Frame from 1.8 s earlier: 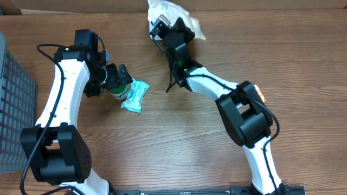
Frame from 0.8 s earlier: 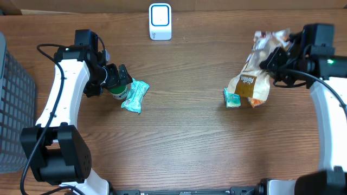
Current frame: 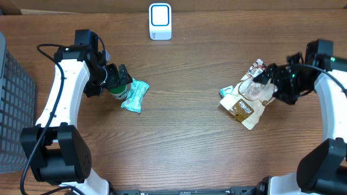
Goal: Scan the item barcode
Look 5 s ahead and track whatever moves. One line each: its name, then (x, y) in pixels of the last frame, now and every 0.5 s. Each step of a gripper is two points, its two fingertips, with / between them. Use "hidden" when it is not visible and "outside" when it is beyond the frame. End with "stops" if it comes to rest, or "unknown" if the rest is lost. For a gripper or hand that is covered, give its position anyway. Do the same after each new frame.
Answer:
light teal wipes packet: (135, 96) (135, 96) (135, 96) (135, 96) (135, 96) (137, 96) (138, 97) (135, 99) (135, 102) (155, 95) (166, 93)
robot's left gripper: (103, 91)/(127, 82) (103, 91)/(127, 82) (106, 86)/(125, 79) (73, 62)/(89, 54) (76, 72)/(92, 64) (79, 73)/(93, 66) (89, 71)/(104, 65) (89, 72)/(104, 65) (89, 72)/(104, 65) (102, 70)/(112, 67) (153, 85)/(153, 85)
robot's right gripper: (254, 82)/(271, 95) (216, 54)/(238, 57) (166, 68)/(184, 64) (140, 81)/(154, 74) (141, 84)/(149, 82) (149, 91)/(149, 91) (162, 95)/(168, 94) (141, 91)/(152, 86) (145, 98)/(146, 98) (171, 89)/(171, 89) (178, 98)/(178, 98)

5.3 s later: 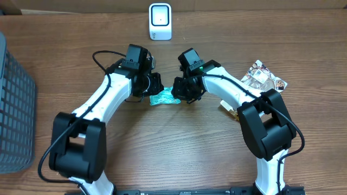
light teal wipes packet: (165, 96) (164, 96) (165, 95) (164, 96) (164, 96) (169, 92) (168, 92) (168, 93) (170, 74) (172, 62) (177, 29)
robot's left gripper: (158, 88)/(159, 88) (157, 93)/(157, 93) (156, 94)/(156, 94) (155, 95)/(155, 94) (154, 94)/(154, 94) (147, 85)/(147, 85) (147, 85)/(147, 85) (145, 86)/(145, 86) (95, 63)/(101, 60) (83, 69)/(108, 56) (83, 69)/(108, 56)
robot's right gripper: (177, 97)/(177, 97) (176, 97)/(176, 97) (185, 88)/(195, 89) (168, 96)/(176, 97) (171, 98)/(172, 98) (175, 94)/(179, 95) (175, 92)/(181, 93) (175, 92)/(175, 92) (178, 74)/(178, 74) (182, 63)/(183, 63) (185, 28)/(185, 28)

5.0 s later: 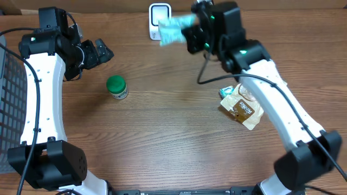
beige and brown snack pouch: (253, 95) (253, 95) (253, 95) (253, 95) (253, 95) (253, 95) (253, 95) (253, 95) (252, 92) (250, 88) (250, 88)
light teal wipes packet: (177, 29) (171, 5) (166, 9) (164, 11) (167, 5) (170, 41) (208, 70) (240, 79) (238, 79) (227, 73) (227, 73)
robot's left gripper: (83, 69)/(108, 56) (83, 69)/(108, 56) (83, 69)/(108, 56) (83, 69)/(108, 56) (83, 69)/(108, 56) (84, 69)/(108, 56) (83, 69)/(108, 56) (83, 69)/(108, 56) (83, 69)/(108, 56) (83, 64)/(107, 51) (90, 73)/(93, 72)
robot's right gripper: (185, 28)/(185, 28) outside (168, 12)/(168, 12) (167, 11)/(167, 11) (168, 14)/(168, 14) (173, 31)/(173, 31) (208, 74)/(208, 74) (257, 80)/(258, 80) (250, 81)/(266, 89) (227, 62)/(246, 66) (193, 63)/(213, 63)

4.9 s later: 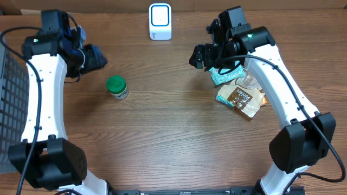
small jar with green lid: (117, 87) (117, 87) (143, 90) (156, 95) (156, 95) (156, 95) (157, 94) (161, 85) (167, 70) (166, 60) (160, 35)
robot's left gripper: (87, 68)/(102, 62) (98, 85)/(98, 85) (131, 86)/(132, 86) (140, 90)/(140, 90) (90, 86)/(104, 78) (87, 87)/(108, 75) stops
robot's right gripper: (192, 63)/(213, 63) (195, 62)/(216, 62) (196, 62)/(217, 62) (185, 67)/(209, 63) (147, 87)/(169, 75) (145, 96)/(165, 83) (150, 95)/(163, 87) (156, 79)/(167, 75) (167, 61)/(170, 58) (164, 62)/(169, 57) (156, 31)/(166, 17)

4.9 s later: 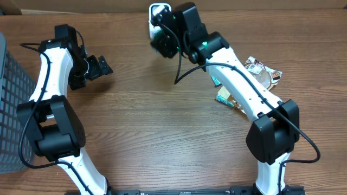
small jar with green lid: (159, 42) (160, 8) hidden hidden hidden (192, 75) (213, 75) (210, 76) stops
robot's right gripper: (155, 40)/(166, 27) (158, 13)/outside (162, 23)/(161, 10) (155, 27)/(156, 14) (146, 33)/(157, 19) (189, 80)/(201, 70) (205, 74)/(217, 66) (196, 80)/(216, 69) (205, 52)/(232, 42) (227, 72)/(260, 63) (268, 50)/(305, 50)

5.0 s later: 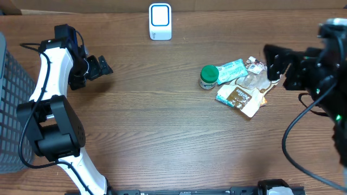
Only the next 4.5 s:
robot's left gripper: (86, 85)/(108, 73) (86, 85)/(108, 73) (86, 85)/(108, 73) (86, 85)/(108, 73) (86, 85)/(108, 73) (73, 68)/(100, 57) (43, 73)/(82, 68) (79, 101)/(113, 103) (92, 112)/(122, 116) (92, 112)/(122, 116)
robot's right gripper: (268, 50)/(305, 50) (261, 86)/(293, 85) (248, 107)/(276, 106) (246, 109)/(273, 108) stops

